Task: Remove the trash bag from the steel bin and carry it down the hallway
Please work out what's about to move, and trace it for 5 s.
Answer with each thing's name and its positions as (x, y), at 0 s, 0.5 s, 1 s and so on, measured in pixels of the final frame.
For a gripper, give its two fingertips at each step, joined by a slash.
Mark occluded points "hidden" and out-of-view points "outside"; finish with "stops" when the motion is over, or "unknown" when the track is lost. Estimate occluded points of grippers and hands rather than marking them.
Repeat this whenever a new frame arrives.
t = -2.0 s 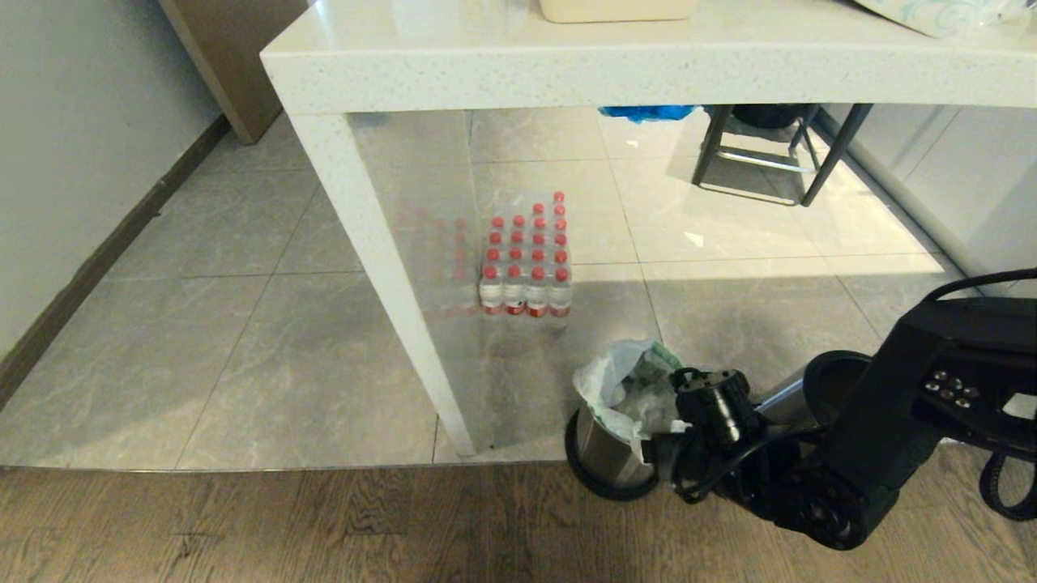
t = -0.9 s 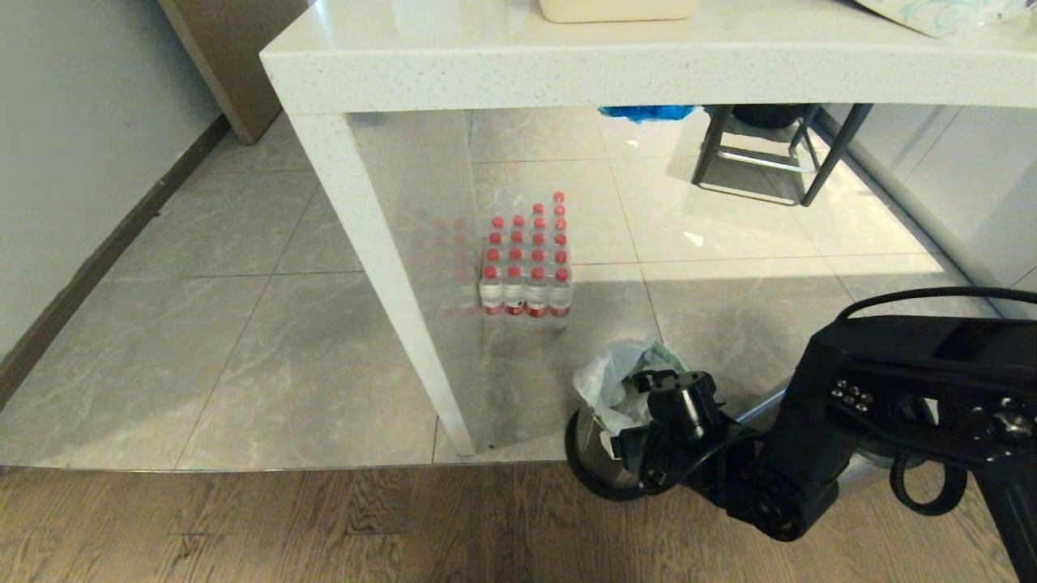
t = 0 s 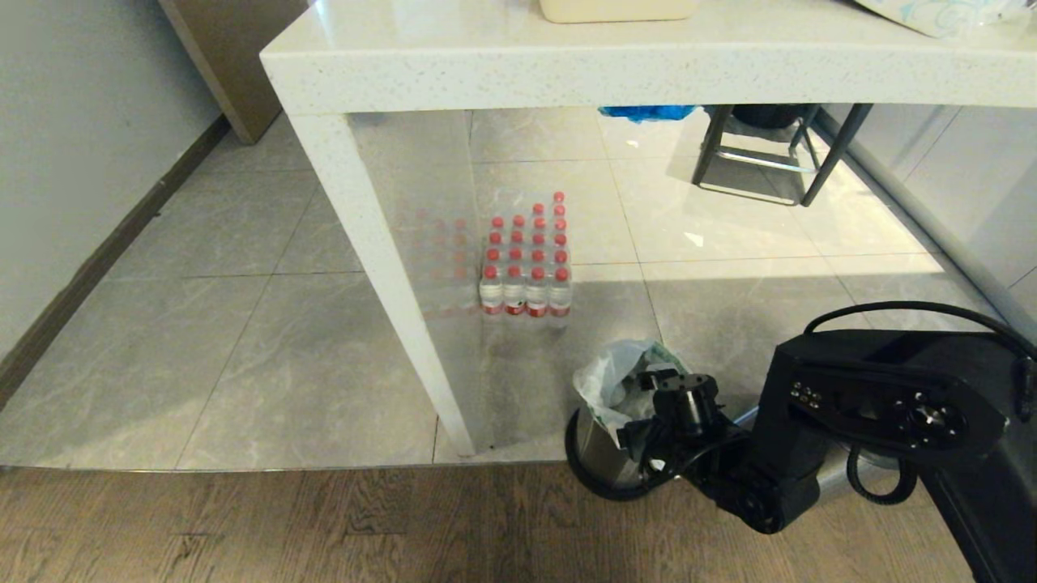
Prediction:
white plastic trash bag with green print: (637, 402) (637, 402) (637, 402) (637, 402) (638, 402) (640, 402) (640, 402) (640, 402) (641, 399) (646, 382) (650, 372)
open steel bin with black base: (630, 424) (630, 424) (630, 424) (630, 424) (630, 424) (630, 424) (630, 424) (630, 424) (631, 421) (636, 400) (641, 388)
robot's right gripper: (613, 423)/(672, 411) (615, 416)/(674, 406) (621, 409)/(661, 403) (640, 405)/(641, 405) (650, 405)/(651, 405) (679, 396)/(680, 396) (681, 418)/(683, 418) (669, 411)/(670, 411) (669, 419)/(671, 419) stops

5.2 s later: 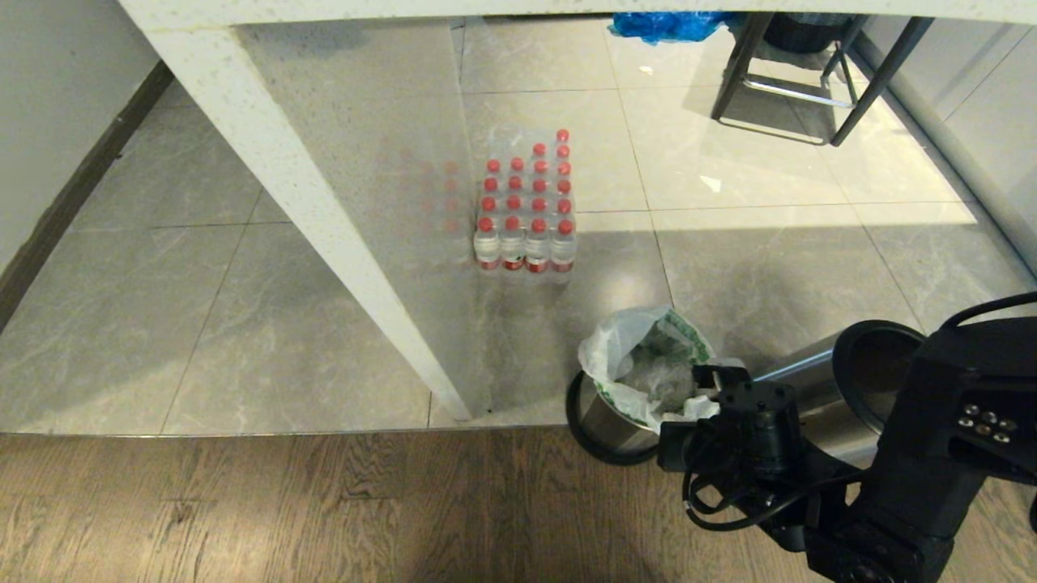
robot's right gripper: (667, 415)/(669, 415) (662, 407)/(663, 407) (660, 433)/(673, 429) (638, 394)/(685, 387) (618, 383)/(677, 385) (609, 387)/(672, 390) (606, 398)/(670, 396) (614, 390)/(677, 386) (617, 398)/(680, 392) (621, 399)/(670, 394) (645, 396)/(647, 396)

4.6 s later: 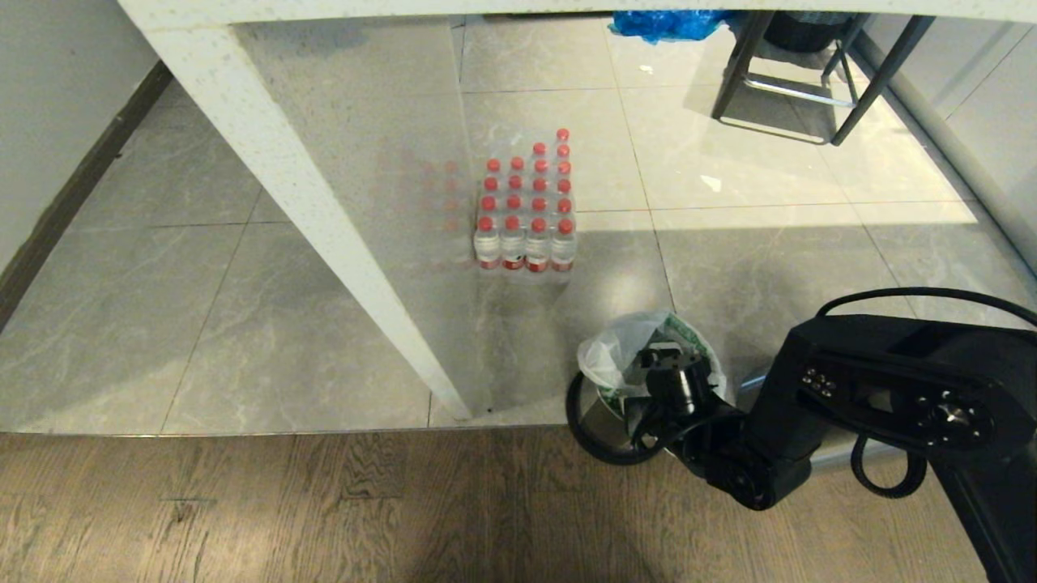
white plastic trash bag with green print: (650, 372) (650, 372) (654, 367) (659, 359) (661, 355) (661, 354) (661, 354) (661, 359) (664, 369) stops
robot's right gripper: (624, 399)/(665, 395) (647, 395)/(648, 395) (662, 371)/(663, 371) (692, 351)/(694, 351) (699, 383)/(701, 383) (664, 429)/(666, 429) (627, 402)/(629, 402) (657, 408)/(659, 408) (686, 483)/(688, 483) (685, 462)/(690, 463) (663, 443)/(718, 451)

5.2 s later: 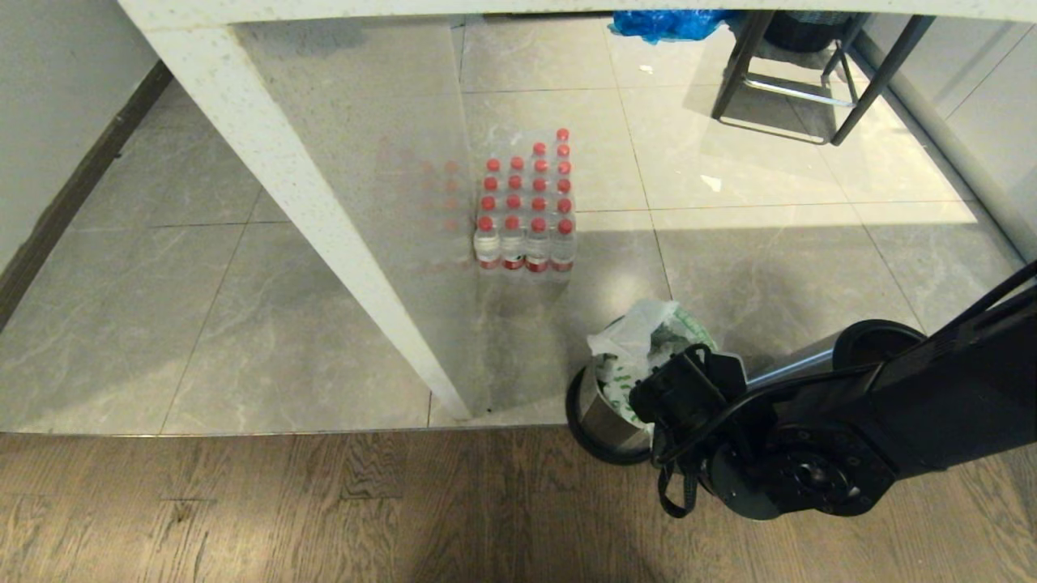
robot's right gripper: (658, 433)/(723, 445) (660, 414)/(731, 447) (653, 397)/(716, 441) (674, 408)/(744, 446) (654, 382)/(713, 423) (664, 396)/(726, 435) (650, 369)/(705, 409) (642, 361)/(693, 402) (634, 349)/(684, 390) (645, 363)/(699, 405) (656, 344)/(704, 396)

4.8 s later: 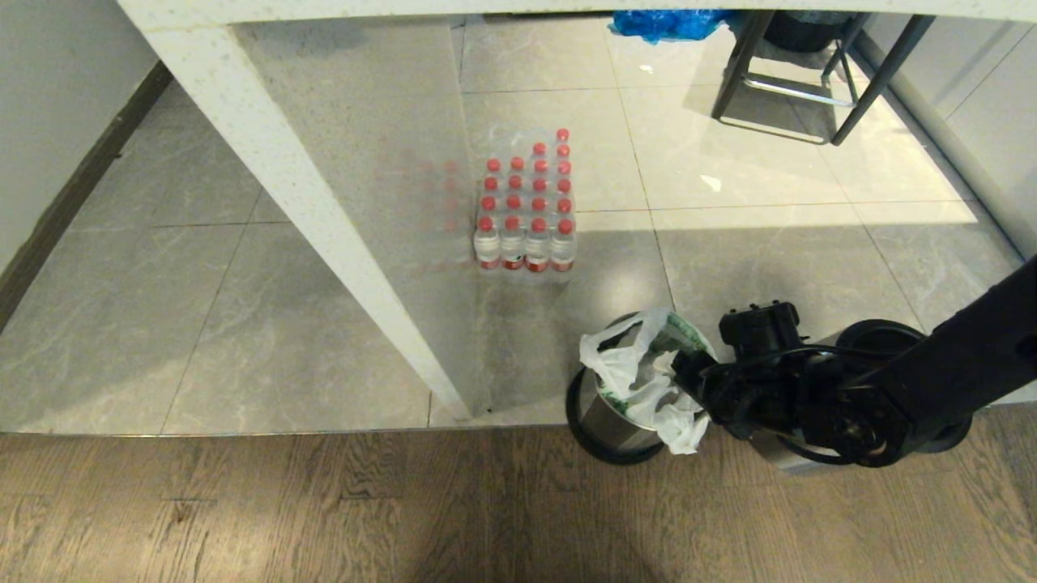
white plastic trash bag with green print: (651, 376) (653, 376) (653, 376) (654, 377) (656, 379) (654, 379) (653, 381) (656, 386) (659, 391) stops
robot's right gripper: (656, 360)/(708, 406) (644, 322)/(690, 375) (616, 329)/(669, 369) (628, 365)/(688, 394) (647, 389)/(712, 416) (642, 384)/(704, 415) (636, 383)/(696, 415) (633, 390)/(693, 420) (622, 393)/(682, 422) (616, 392)/(674, 419) (622, 385)/(679, 413)

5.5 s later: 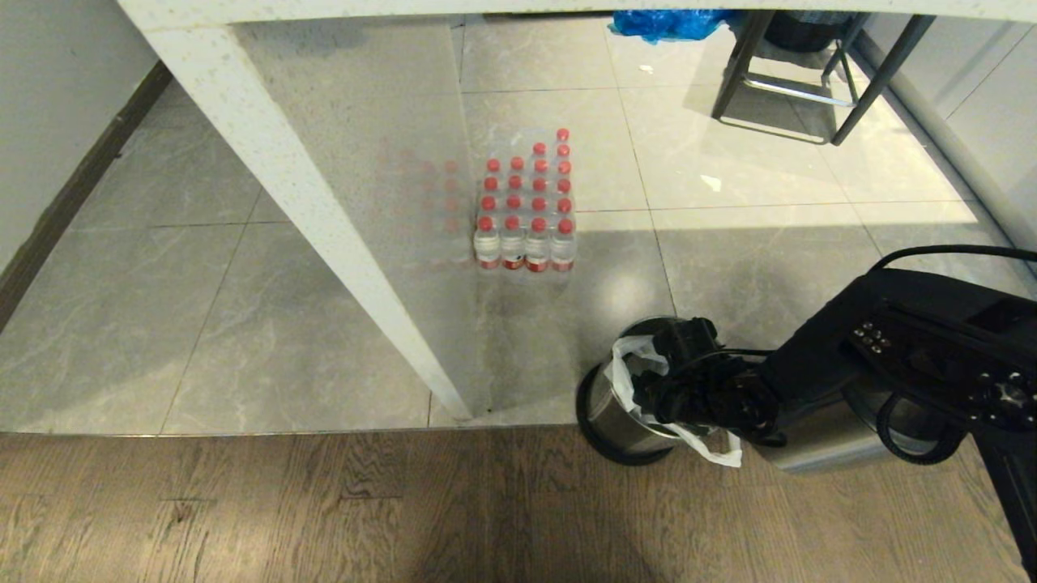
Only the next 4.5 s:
white plastic trash bag with green print: (668, 392) (668, 388) (676, 384) (678, 375) (712, 355) (793, 356) (920, 482) (929, 518) (920, 541) (907, 554)
robot's right gripper: (624, 387)/(679, 413) (643, 396)/(659, 403) (660, 387)/(662, 388) (693, 352)/(694, 352) (737, 302)/(738, 303) (850, 269)/(852, 270) outside outside outside outside

